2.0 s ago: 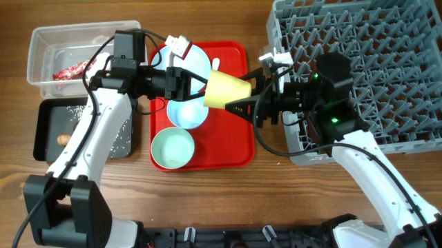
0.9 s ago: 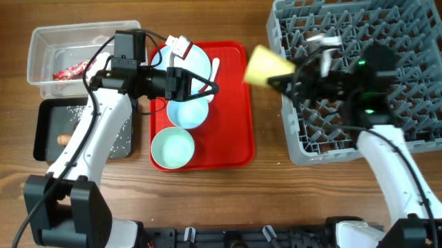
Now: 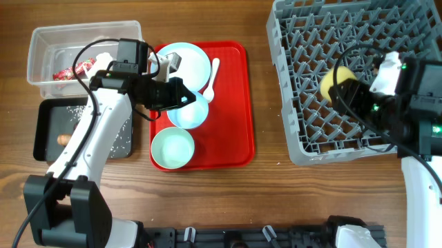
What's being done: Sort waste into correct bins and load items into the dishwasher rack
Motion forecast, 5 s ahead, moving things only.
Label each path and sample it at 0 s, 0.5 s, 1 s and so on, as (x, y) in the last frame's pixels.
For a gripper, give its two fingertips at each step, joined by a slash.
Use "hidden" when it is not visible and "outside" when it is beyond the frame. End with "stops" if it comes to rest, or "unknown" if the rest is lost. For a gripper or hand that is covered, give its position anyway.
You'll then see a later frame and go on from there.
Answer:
yellow cup: (338, 84) (336, 116) (340, 123) (340, 128) (331, 135) stops
light blue bowl: (188, 110) (188, 110) (188, 110) (188, 110) (188, 110) (188, 110) (188, 110) (188, 110) (188, 110) (208, 82) (234, 48)
robot's left gripper: (193, 99)/(194, 98) (187, 99)/(190, 99) (186, 100)/(190, 99) (186, 100)/(190, 99) (186, 100)/(190, 99) (186, 101)/(189, 100) (147, 98)/(159, 94) (118, 101)/(143, 93) (102, 104)/(135, 91) stops
robot's right gripper: (332, 93)/(353, 101) (328, 114)/(351, 122) (333, 120)/(356, 128) (333, 125)/(355, 132) (326, 122)/(359, 133) (311, 65)/(336, 71) (221, 82)/(239, 82) (208, 102)/(221, 103) (200, 109)/(208, 109) (205, 108)/(205, 108) (247, 59)/(248, 59)

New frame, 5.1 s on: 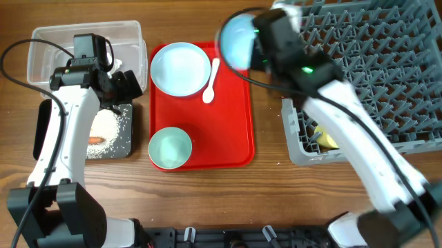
light blue bowl: (239, 41) (289, 21) (310, 14) (318, 12) (305, 25) (296, 40) stops
mint green bowl: (170, 147) (170, 147) (170, 147) (170, 147) (170, 147) (170, 147) (170, 147) (170, 146) (171, 141) (171, 136) (224, 104)
robot's right gripper: (275, 43)/(275, 43) outside outside (326, 13)/(326, 13) (303, 21)/(314, 16) (276, 28)/(301, 14) (242, 54)/(274, 38) (190, 112)/(212, 110) (187, 135)/(200, 135) (191, 136)/(192, 136) (201, 130)/(201, 130)

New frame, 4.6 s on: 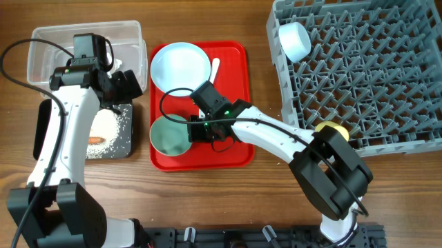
mint green bowl: (171, 135) (238, 97) (304, 58) (337, 55) (334, 56) (338, 58) (335, 61) (325, 66) (316, 72) (310, 79) (305, 87)
robot's right gripper: (191, 136)/(192, 136) (211, 123)/(212, 123) (328, 66)/(328, 66) (362, 63)/(362, 63) (344, 53)/(344, 53) (349, 48)/(350, 48) (332, 54)/(332, 54) (312, 56)/(312, 55) (301, 66)/(305, 57) (282, 61)/(293, 44) (192, 83)/(216, 60)

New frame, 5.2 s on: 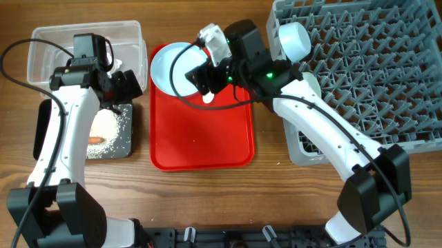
light blue plate: (180, 69) (180, 69) (180, 69) (180, 71) (178, 76) (180, 81) (195, 57) (265, 33) (326, 34) (341, 41) (341, 41)
white plastic spoon: (211, 81) (211, 81) (211, 81) (212, 81) (213, 81) (216, 82) (221, 82) stops
robot's right gripper: (188, 74)/(208, 60) (208, 53)/(219, 55) (206, 67)/(215, 69) (205, 72)/(211, 73) (204, 77)/(210, 79) (209, 84)/(210, 84) (225, 58)/(225, 58) (310, 19)/(310, 19) (381, 19)/(382, 19) (375, 22)/(376, 22) (374, 22)/(374, 21)

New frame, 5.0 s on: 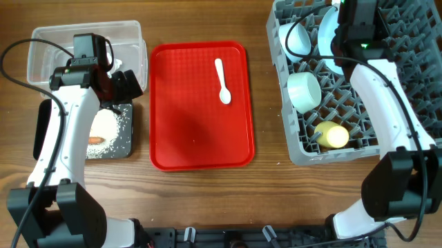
light blue plate: (340, 41) (343, 41) (345, 41) (342, 50) (342, 52) stops
white plastic spoon: (222, 81) (222, 81) (222, 81) (222, 81) (222, 81) (222, 81) (222, 81) (222, 81) (219, 83) (226, 79) (254, 68)
robot's right gripper: (374, 22)/(375, 22) (376, 23)/(377, 22) (378, 19)/(379, 19) (343, 26)/(378, 6) (320, 25)/(362, 15) (244, 33)/(267, 28) (217, 62)/(232, 61) (221, 74)/(230, 75) (216, 79)/(224, 80) (206, 90)/(207, 90) (218, 89)/(218, 89)

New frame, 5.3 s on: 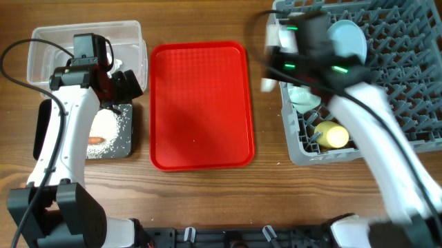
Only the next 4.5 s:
white plastic spoon: (270, 61) hidden (359, 118) (364, 120) (368, 122) stops
robot's right gripper: (278, 63)/(279, 63) (355, 103)/(355, 103) (361, 93)/(365, 104) (344, 87)/(352, 95) (326, 92)/(361, 102) (325, 102)/(362, 110) (314, 116)/(349, 113) (308, 128)/(342, 124) stops

